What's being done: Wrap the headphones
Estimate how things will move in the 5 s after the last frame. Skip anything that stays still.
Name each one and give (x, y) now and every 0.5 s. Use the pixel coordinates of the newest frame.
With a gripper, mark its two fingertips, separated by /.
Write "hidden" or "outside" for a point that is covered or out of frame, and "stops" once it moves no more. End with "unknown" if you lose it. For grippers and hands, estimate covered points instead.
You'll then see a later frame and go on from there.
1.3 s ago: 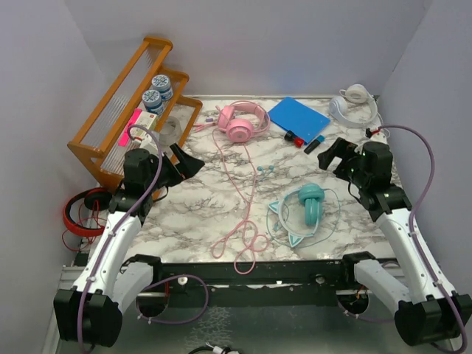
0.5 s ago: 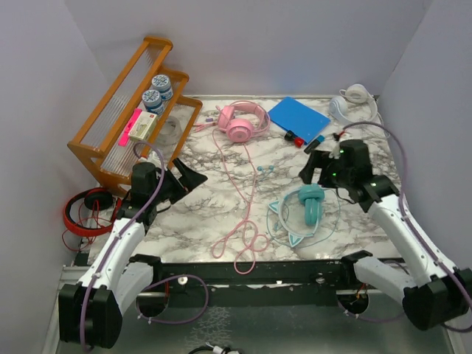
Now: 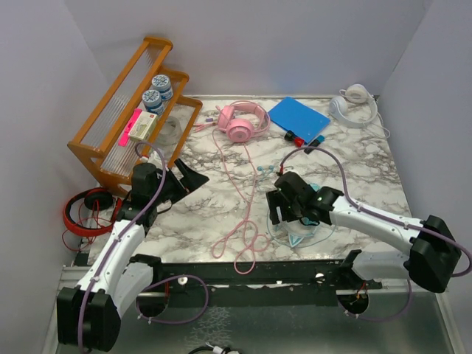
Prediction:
teal cat-ear headphones: (300, 213) (311, 206) (321, 198) (330, 192) (330, 192) (320, 192) (282, 192) (260, 192) stops
pink headphone cable: (239, 214) (239, 214) (239, 214) (238, 212) (233, 202) (212, 186) (198, 181) stops
robot's left gripper: (192, 188)/(208, 178) (193, 189)/(209, 179) (223, 202)/(245, 202) (234, 215)/(253, 221) (240, 208)/(244, 209) (182, 159)/(183, 159) (178, 164)/(196, 157) (175, 188)/(198, 178) (205, 206)/(227, 195) (232, 203)/(252, 195) (239, 199)/(250, 195)
robot's right gripper: (272, 216)/(292, 212) (277, 222)/(288, 219) (289, 204)/(292, 204) (310, 187)/(312, 187) (309, 188)/(311, 188) (301, 189)/(303, 189) (255, 187)/(260, 187) (245, 183)/(256, 182) (278, 169)/(298, 170) (287, 168)/(311, 172) (288, 171)/(311, 174)

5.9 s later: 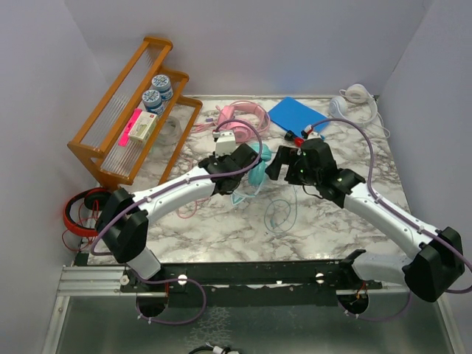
teal cat-ear headphones: (249, 172) (249, 171) (248, 170) (245, 166) (244, 172) (237, 171) (231, 165) (237, 162) (252, 155) (259, 143) (257, 136)
thin teal headphone cable: (279, 206) (279, 205) (278, 205) (274, 204) (274, 202) (273, 197) (271, 192) (269, 189) (269, 189) (269, 186) (268, 184)
robot's left gripper: (222, 173)/(225, 173) (222, 172)/(226, 172) (221, 170)/(225, 169) (213, 169)/(216, 168) (211, 172)/(215, 171) (199, 172)/(203, 172) (192, 161)/(196, 161) (197, 162)/(201, 161) (221, 158)/(224, 157) (237, 153)/(239, 152) (233, 151)/(235, 149)
robot's right gripper: (267, 170)/(289, 174) (254, 163)/(276, 170) (254, 162)/(276, 172) (266, 170)/(283, 185) (275, 162)/(300, 164) (288, 183)/(311, 184) (272, 186)/(287, 178) (267, 188)/(270, 185) (257, 196)/(257, 196) (255, 203)/(255, 201) (250, 207)/(250, 205)

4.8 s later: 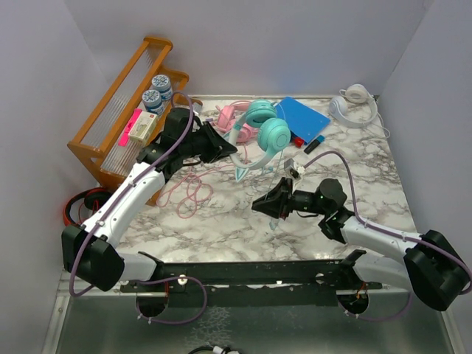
teal cat-ear headphones: (258, 136) (254, 134) (256, 133) (235, 127) (222, 136) (222, 156) (223, 176) (226, 191) (230, 201) (238, 195) (249, 184)
thin teal headphone cable: (269, 184) (266, 184) (259, 184) (250, 178) (249, 177) (253, 181) (257, 185) (252, 184) (253, 179) (255, 180) (256, 182)
robot's left gripper: (234, 151)/(236, 149) (233, 152)/(235, 150) (236, 150)/(237, 148) (213, 138)/(215, 136) (180, 142)/(183, 140) (182, 156)/(185, 156) (192, 165)/(195, 166) (204, 172)/(207, 173) (209, 181)/(212, 183) (214, 178)/(216, 180) (223, 168)/(226, 169)
robot's right gripper: (252, 207)/(252, 203) (249, 205)/(249, 205) (242, 209)/(242, 209) (236, 223)/(236, 222) (235, 206)/(235, 206) (234, 181)/(234, 181) (250, 169)/(250, 169) (254, 159)/(255, 159) (257, 151)/(260, 149) (258, 169)/(259, 168) (245, 188)/(245, 188)

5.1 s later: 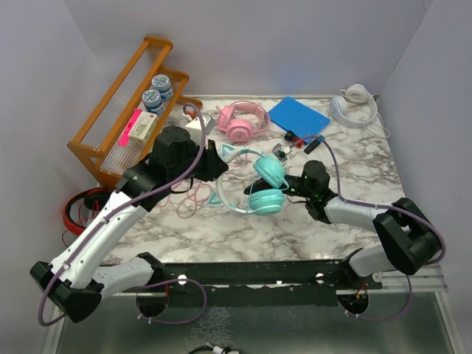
teal cat-ear headphones: (251, 181) (254, 150) (234, 148) (216, 150) (215, 165) (223, 179) (230, 188) (230, 199) (234, 200) (239, 189) (242, 180)
thin teal headphone cable: (256, 183) (254, 165) (242, 168) (233, 173) (234, 181) (240, 183) (245, 187) (244, 188) (249, 193) (253, 191) (255, 185)
robot's left gripper: (224, 165)/(227, 166) (225, 142)/(227, 141) (201, 141)/(203, 140) (180, 151)/(183, 150) (183, 158)/(187, 158) (193, 163)/(196, 165) (205, 170)/(208, 172) (210, 177)/(212, 178) (214, 179)/(217, 181) (215, 164)/(218, 166) (217, 160)/(220, 161)
robot's right gripper: (244, 191)/(244, 191) (245, 199)/(245, 198) (244, 212)/(244, 211) (236, 192)/(236, 191) (235, 183)/(235, 183) (246, 176)/(246, 176) (251, 166)/(253, 164) (254, 164)/(256, 162) (252, 172)/(256, 169) (252, 181)/(262, 171) (252, 187)/(259, 177)

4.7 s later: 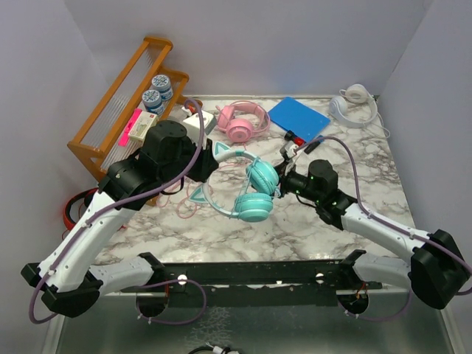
teal cat-ear headphones: (240, 184) (243, 178) (246, 172) (249, 168) (250, 162) (242, 154) (234, 158) (226, 159) (223, 158) (222, 162) (221, 165)
thin teal headphone cable: (254, 188) (256, 182) (257, 178) (258, 175) (256, 172) (247, 168) (239, 165) (230, 161) (227, 160) (228, 163) (229, 167)
robot's left gripper: (215, 163)/(218, 165) (218, 156)/(221, 158) (220, 150)/(223, 152) (222, 147)/(225, 149) (221, 146)/(224, 146) (210, 147)/(213, 146) (207, 155)/(209, 154) (198, 160)/(201, 159) (193, 157)/(196, 156) (193, 158)/(196, 157) (196, 165)/(198, 164)
robot's right gripper: (252, 185)/(262, 173) (252, 189)/(258, 179) (250, 191)/(256, 182) (249, 195)/(251, 189) (249, 206)/(249, 205) (243, 216)/(243, 215) (240, 209)/(240, 209) (218, 190)/(219, 189) (215, 174)/(217, 175) (214, 168)/(219, 170) (213, 161)/(222, 166)

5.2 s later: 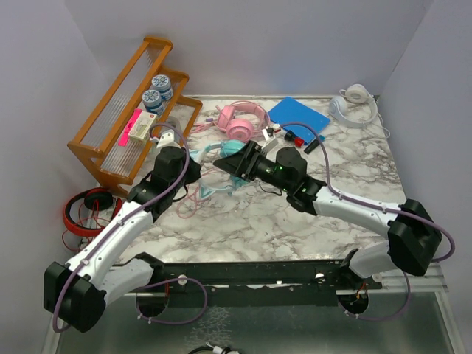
teal cat-ear headphones: (222, 167) (232, 176) (258, 198) (301, 209) (326, 205) (337, 201) (336, 201) (336, 201) (336, 201) (340, 200) (354, 195)
thin teal headphone cable: (230, 168) (239, 177) (263, 200) (304, 213) (329, 208) (341, 203) (340, 204) (340, 204) (340, 204) (344, 203) (357, 198)
robot's left gripper: (197, 167)/(200, 166) (202, 171)/(205, 170) (231, 187)/(234, 188) (277, 194)/(280, 195) (307, 188)/(310, 189) (311, 171)/(327, 177) (255, 161)/(277, 164) (194, 157)/(218, 153) (185, 167)/(209, 163) stops
robot's right gripper: (215, 161)/(224, 165) (231, 151)/(246, 152) (281, 132)/(304, 135) (313, 140)/(338, 145) (329, 141)/(355, 147) (331, 156)/(355, 163) (314, 175)/(333, 183) (302, 186)/(318, 192) (305, 189)/(318, 194) (318, 184)/(325, 187) (337, 176)/(340, 178)

